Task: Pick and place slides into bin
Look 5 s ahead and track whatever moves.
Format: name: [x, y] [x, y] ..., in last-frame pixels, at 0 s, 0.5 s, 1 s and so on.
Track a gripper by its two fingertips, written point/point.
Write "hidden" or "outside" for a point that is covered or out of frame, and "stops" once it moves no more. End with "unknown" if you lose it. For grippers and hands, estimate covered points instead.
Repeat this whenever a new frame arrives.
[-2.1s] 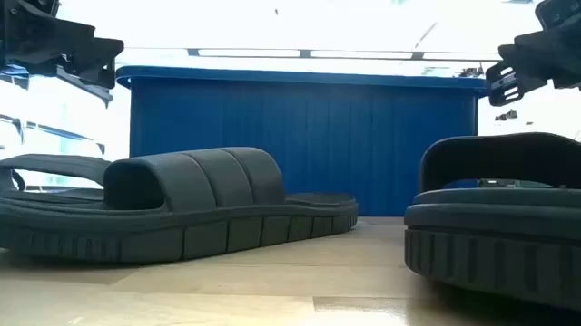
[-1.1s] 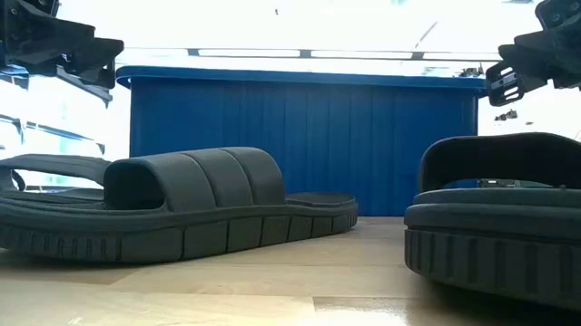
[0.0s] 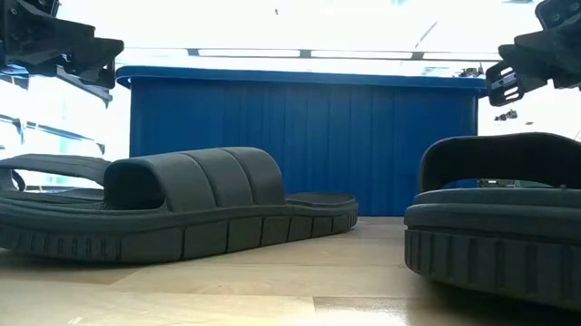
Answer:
robot's left gripper: [128, 38]/[106, 28] [128, 38]/[106, 27] [129, 39]/[106, 28] [131, 36]/[109, 25] [146, 51]/[134, 43] [148, 60]/[138, 52] [143, 67]/[129, 58] [147, 73]/[136, 69] [151, 75]/[143, 77] [153, 82]/[151, 86] outside
robot's right gripper: [515, 42]/[503, 49] [515, 42]/[503, 49] [515, 42]/[503, 49] [515, 42]/[503, 49] [515, 42]/[503, 49] [515, 42]/[503, 49] [515, 42]/[503, 49] [516, 42]/[503, 49] [515, 42]/[503, 49] [508, 43]/[496, 49] [493, 24]/[484, 31]

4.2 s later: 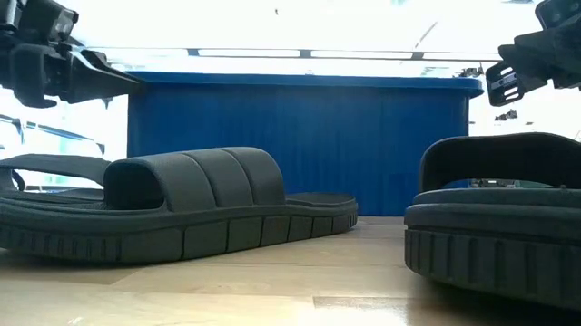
robot's left gripper: [153, 78]/[147, 81] [153, 80]/[152, 84] outside outside outside outside outside outside outside outside outside
robot's right gripper: [515, 42]/[503, 49] [506, 26]/[495, 32] [486, 28]/[477, 36] outside [491, 42]/[481, 54] outside/[577, 132] outside outside outside outside outside/[578, 150]

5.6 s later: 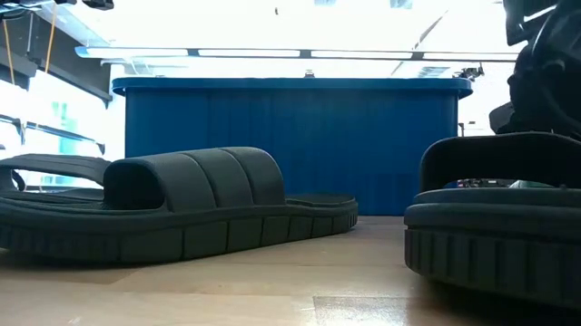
black slide sandal: hidden hidden [504, 65] hidden hidden [373, 50] hidden hidden hidden hidden hidden
robot's right gripper: outside outside [495, 43]/[495, 43] outside [396, 14]/[396, 14] [358, 72]/[358, 72] [377, 124]/[377, 124] [376, 131]/[378, 129] [378, 149]/[381, 145] [375, 151]/[380, 146] [376, 143]/[381, 139]

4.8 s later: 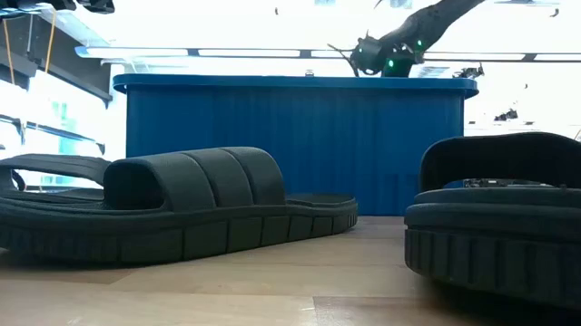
robot's right gripper: [369, 143]/[374, 139] [366, 141]/[371, 138] [336, 87]/[341, 84] [333, 54]/[337, 56] [347, 80]/[348, 81] [333, 72]/[336, 73] [327, 66]/[329, 66] [324, 63]/[326, 63] stops

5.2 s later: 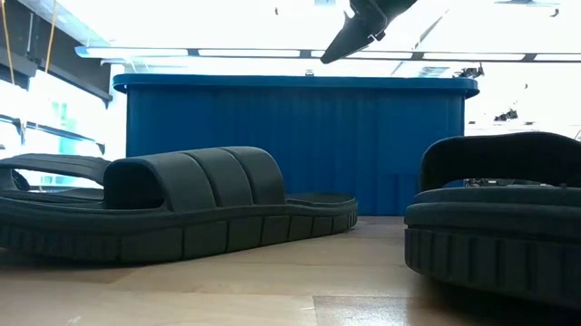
robot's left gripper: outside outside outside outside outside outside outside outside outside [313, 14]/[313, 14] [314, 115]/[314, 115]
robot's right gripper: [322, 60]/[324, 60] [322, 60]/[323, 60] [321, 59]/[323, 60] [320, 63]/[321, 64] [311, 80]/[312, 79] [309, 80]/[310, 78] [306, 76]/[307, 75] [303, 65]/[303, 66] [393, 51]/[386, 55] [413, 34]/[411, 36] [425, 39]/[423, 42]

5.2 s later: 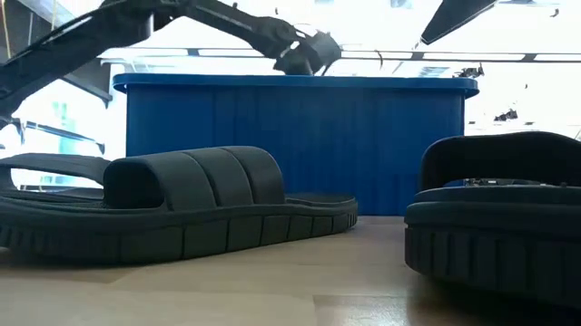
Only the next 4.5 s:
black slide sandal: [507, 217] [507, 217] [507, 217] [507, 217] [507, 217] [507, 217] [504, 216] [509, 212] [534, 206] [555, 205]
robot's left gripper: [314, 130]/[314, 130] [321, 137]/[322, 140] [331, 134]/[336, 141] [333, 69]/[337, 74] [317, 33]/[314, 38] stops
robot's right gripper: [426, 40]/[425, 43] [434, 56]/[433, 58] [435, 57]/[433, 58] [444, 61]/[440, 63] [496, 23]/[467, 55] [483, 114]/[458, 130] [498, 139]/[467, 144] [497, 181]/[478, 174] [563, 160]/[538, 149] outside/[574, 174]

